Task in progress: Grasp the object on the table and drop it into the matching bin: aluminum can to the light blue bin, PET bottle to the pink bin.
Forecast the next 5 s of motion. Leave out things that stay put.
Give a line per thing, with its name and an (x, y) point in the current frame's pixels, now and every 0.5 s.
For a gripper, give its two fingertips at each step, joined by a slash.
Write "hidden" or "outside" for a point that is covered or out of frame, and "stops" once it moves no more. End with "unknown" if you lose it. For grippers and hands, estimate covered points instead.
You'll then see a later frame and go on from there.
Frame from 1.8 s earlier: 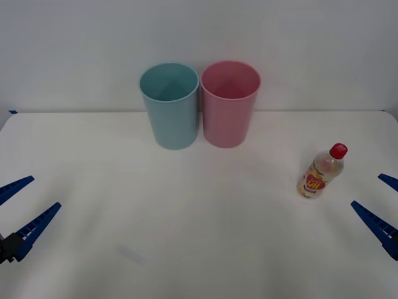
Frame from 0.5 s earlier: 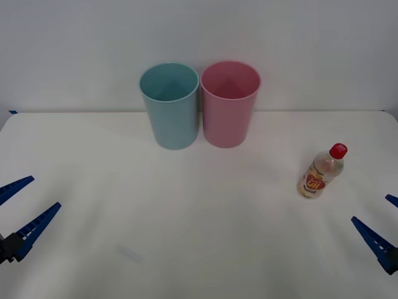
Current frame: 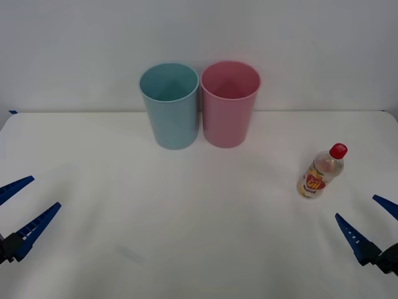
PET bottle with red cap: (322, 172) (322, 172) (322, 172) (322, 172) (322, 172) (319, 170) (316, 168) (319, 157) (319, 134) (317, 100) (302, 62)
robot's right gripper: (342, 216)/(376, 199) (321, 209)/(355, 196) (305, 196)/(338, 184) (297, 185)/(328, 174) (291, 177)/(322, 166) (300, 173)/(313, 169) (303, 171)/(310, 168) (302, 161)/(310, 158) (298, 142)/(306, 139) (294, 111)/(300, 108) (280, 73)/(286, 69)

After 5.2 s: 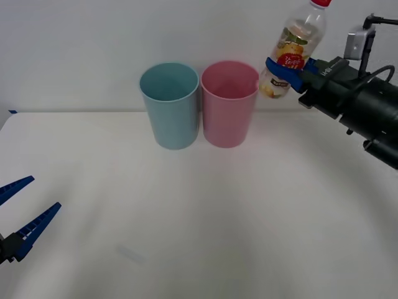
PET bottle with red cap: (294, 47) (267, 33) (243, 30) (233, 43) (223, 96) (222, 104) (223, 113) stops
robot's right gripper: (272, 59)/(279, 56) (251, 43)/(257, 40) (227, 40)/(234, 37) (221, 40)/(231, 36) (215, 47)/(243, 32) (224, 53)/(251, 36) (245, 69)/(272, 50) (275, 96)/(303, 74) (309, 134)/(339, 107) (339, 169)/(369, 138) (353, 199)/(384, 169)

